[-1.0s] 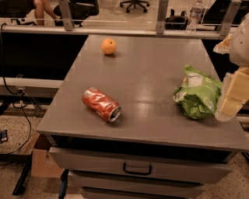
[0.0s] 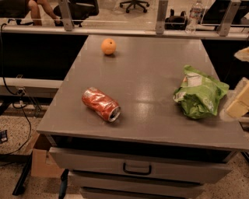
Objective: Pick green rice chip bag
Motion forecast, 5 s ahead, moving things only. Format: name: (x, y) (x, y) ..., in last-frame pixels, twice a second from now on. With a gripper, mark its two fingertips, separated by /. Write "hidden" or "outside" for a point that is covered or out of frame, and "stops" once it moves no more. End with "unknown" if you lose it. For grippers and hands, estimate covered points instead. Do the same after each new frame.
green rice chip bag: (200, 92) (200, 92) (200, 92) (200, 92) (200, 92) (200, 92) (195, 91) (192, 88) stops
robot gripper: (223, 117)/(235, 55) (220, 114)/(244, 61) (214, 112)/(244, 62) (203, 116)/(238, 69) (193, 122)/(231, 79) (191, 114)/(215, 88) (192, 104)/(202, 95) (194, 94)/(198, 89) (198, 78)/(200, 75) (198, 62)/(200, 58) (195, 58)/(197, 55)

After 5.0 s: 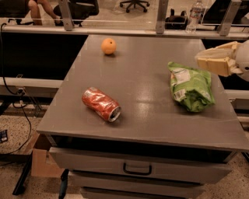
green rice chip bag: (191, 87) (191, 87) (191, 87) (191, 87) (191, 87) (191, 87) (189, 86) (185, 82) (183, 77) (181, 70) (179, 68)
robot gripper: (195, 58)/(197, 55) (192, 73)/(195, 70) (187, 93)/(200, 73) (181, 110)/(209, 73) (180, 117)/(216, 75) (177, 113)/(211, 79) (177, 105)/(198, 82) (179, 95)/(193, 80) (185, 82)/(193, 73) (186, 73)/(193, 64) (185, 69)/(191, 59)

